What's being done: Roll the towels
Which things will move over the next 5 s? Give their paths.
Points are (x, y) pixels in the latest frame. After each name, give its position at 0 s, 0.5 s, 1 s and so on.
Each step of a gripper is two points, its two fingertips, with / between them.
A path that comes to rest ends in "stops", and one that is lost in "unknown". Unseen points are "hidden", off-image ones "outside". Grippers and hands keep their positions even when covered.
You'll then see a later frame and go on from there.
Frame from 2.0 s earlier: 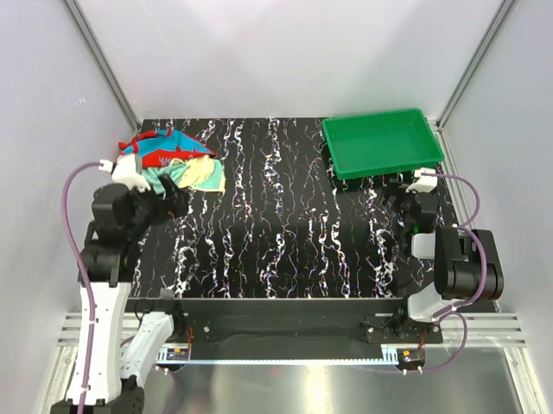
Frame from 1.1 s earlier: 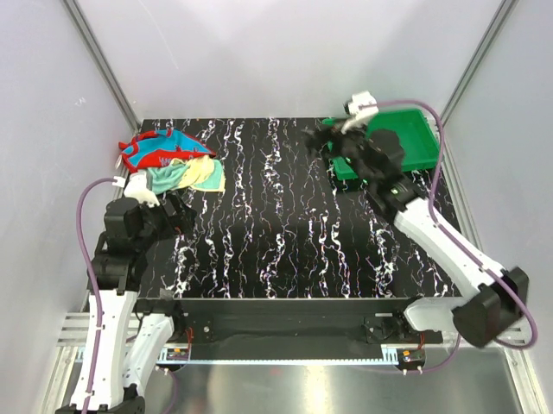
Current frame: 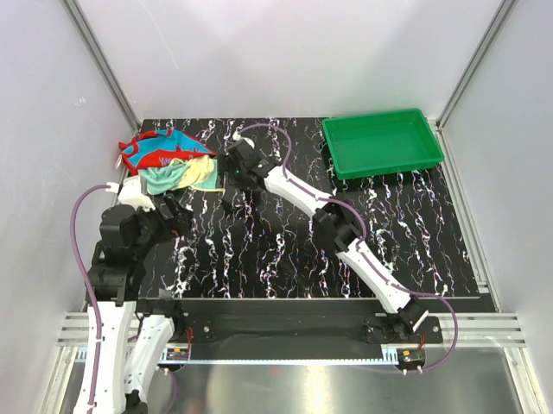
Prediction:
yellow and mint towel: (186, 174) (183, 174) (183, 175) (249, 154) (317, 176) (358, 239) (363, 267) (364, 269) (353, 263) (316, 242) (284, 218)
robot's left gripper: (161, 218)/(191, 212) (160, 218)/(191, 212) (160, 219)/(190, 212) (159, 219)/(190, 212) (166, 219)/(195, 211) (228, 222)/(256, 223) (275, 243)/(301, 247) (308, 277)/(330, 285) (332, 283)/(337, 286) (301, 251)/(301, 251) (218, 214)/(219, 214)
robot's right gripper: (218, 186)/(240, 186) (205, 182)/(220, 185) (214, 188)/(214, 188) (226, 123)/(226, 123) (311, 211)/(311, 211) (388, 226)/(388, 226) (396, 251)/(396, 251) (399, 254)/(399, 254) (402, 256)/(402, 256) (387, 247)/(387, 247) (344, 200)/(344, 200)

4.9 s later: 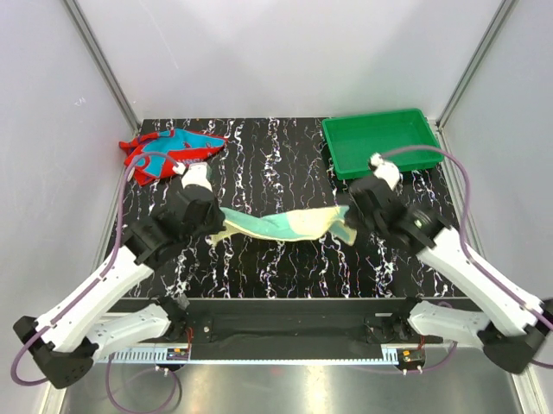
yellow and mint towel: (285, 225) (279, 201) (265, 223) (254, 231) (254, 231) (254, 232) (257, 232) (262, 234) (275, 240) (282, 244) (282, 240)
robot's left gripper: (223, 215)/(223, 215) (200, 182)/(200, 182) (189, 238)/(203, 235) (187, 249)/(215, 236) (177, 239)/(201, 222) (169, 232)/(188, 217) (188, 219)/(189, 219) (169, 217)/(196, 208) (179, 223)/(205, 213) (186, 231)/(213, 218) (198, 255)/(223, 242)
robot's right gripper: (348, 214)/(348, 214) (341, 169)/(341, 169) (329, 242)/(355, 251) (325, 233)/(350, 242) (309, 201)/(325, 206) (306, 216)/(317, 220) (311, 223)/(322, 227) (316, 229)/(331, 235) (334, 249)/(351, 258) (335, 236)/(357, 245) (329, 228)/(350, 235)

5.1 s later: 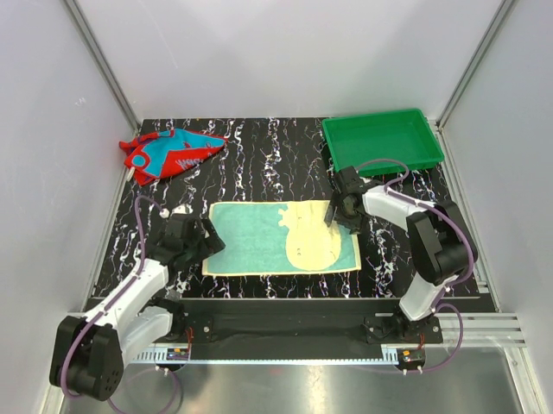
yellow and mint towel: (282, 238) (284, 238) (284, 238) (284, 239) (284, 239) (284, 238) (286, 233) (287, 217) (285, 200) (286, 189) (286, 186)
robot's left gripper: (199, 257)/(223, 244) (199, 262)/(221, 248) (206, 265)/(220, 256) (211, 265)/(213, 264) (211, 264)/(213, 263) (211, 264)/(214, 263) (216, 251)/(218, 250) (217, 225)/(220, 224) (218, 215)/(219, 214) (217, 191)/(218, 191) (216, 179)/(220, 177)
robot's right gripper: (330, 225)/(351, 232) (343, 218)/(364, 225) (352, 223)/(374, 231) (354, 245)/(374, 255) (358, 263)/(370, 270) (359, 265)/(359, 265) (361, 255)/(361, 255) (360, 223)/(360, 223) (361, 206)/(361, 206) (360, 188)/(360, 188) (361, 191)/(361, 191)

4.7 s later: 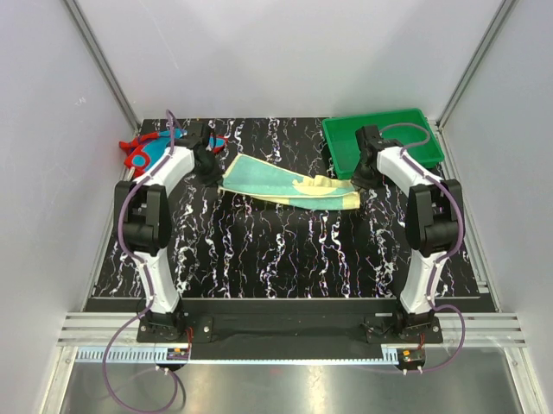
yellow and mint towel: (285, 185) (287, 186) (290, 189) (293, 194) (293, 194) (292, 194) (291, 193) (292, 189) stops
robot's left gripper: (219, 186)/(221, 184) (212, 161)/(219, 158) (199, 215)/(217, 207) (199, 224)/(217, 215) (208, 208)/(228, 198) (213, 202)/(234, 192) (233, 196)/(234, 196) (228, 179)/(231, 178) (225, 153)/(243, 143) (216, 183)/(237, 169) (237, 171)/(237, 170)
robot's right gripper: (359, 191)/(359, 191) (362, 190)/(364, 191) (361, 209)/(384, 222) (365, 208)/(387, 224) (345, 218)/(355, 223) (344, 226)/(353, 229) (344, 222)/(352, 226) (344, 222)/(352, 225) (340, 216)/(346, 220) stops

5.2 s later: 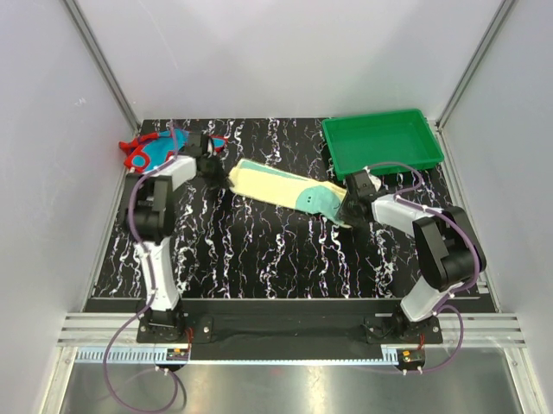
yellow and mint towel: (290, 190) (287, 217) (286, 229) (286, 229) (286, 229) (286, 227) (287, 225) stops
robot's left gripper: (232, 184)/(232, 184) (199, 236)/(223, 223) (196, 236)/(220, 223) (203, 231)/(219, 222) (213, 223)/(216, 221) (215, 217)/(215, 217) (216, 204)/(216, 204) (221, 195)/(221, 195) (214, 203)/(228, 198) (208, 196)/(231, 189) (223, 214)/(230, 212)
robot's right gripper: (339, 219)/(346, 222) (341, 239)/(362, 248) (346, 225)/(366, 232) (356, 222)/(371, 227) (356, 227)/(362, 229) (360, 224)/(360, 224) (362, 224)/(362, 224) (365, 226)/(365, 226) (358, 232)/(371, 237) (363, 227)/(374, 231) (349, 233)/(349, 233)

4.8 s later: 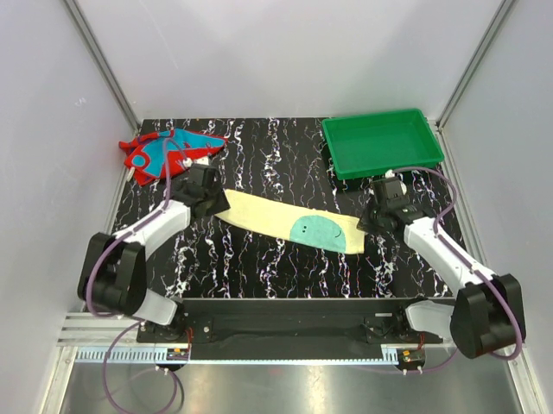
yellow and mint towel: (289, 223) (287, 220) (286, 224) (286, 230) (287, 232) (287, 232) (287, 232) (288, 233) (295, 236) (293, 233) (292, 230)
robot's left gripper: (221, 207)/(228, 204) (223, 217)/(230, 215) (213, 211)/(221, 208) (210, 202)/(229, 197) (270, 219)/(300, 229) (333, 257)/(353, 276) (337, 266)/(354, 283) (347, 269)/(361, 284) (358, 276)/(358, 276) (349, 272)/(349, 272) (328, 237)/(328, 237)
robot's right gripper: (359, 227)/(359, 227) (345, 242)/(345, 242) (343, 245)/(343, 245) (338, 260)/(346, 266) (371, 219)/(391, 233) (390, 223)/(412, 237) (391, 222)/(414, 238) (392, 223)/(416, 238) (393, 222)/(417, 238) (395, 216)/(419, 233) (395, 207)/(419, 224)

